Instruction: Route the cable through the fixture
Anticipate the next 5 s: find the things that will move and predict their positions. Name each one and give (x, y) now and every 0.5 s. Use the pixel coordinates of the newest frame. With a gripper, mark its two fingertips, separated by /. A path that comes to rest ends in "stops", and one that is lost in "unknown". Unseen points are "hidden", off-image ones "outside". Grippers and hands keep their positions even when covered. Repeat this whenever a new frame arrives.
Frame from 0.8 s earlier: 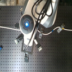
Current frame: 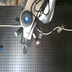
white cable with colored marks: (36, 28) (35, 27) (34, 27) (34, 27) (33, 26) (33, 26) (32, 26) stops
robot's right gripper: (32, 26)/(32, 25) (29, 23)/(29, 23) (27, 23)/(28, 23) (29, 22)/(30, 22) (29, 21)/(29, 20) (28, 20)/(28, 20) (27, 20)/(28, 20) (27, 19)/(28, 20) (29, 20)/(29, 20) (30, 20)/(31, 20) (28, 19)/(29, 20)

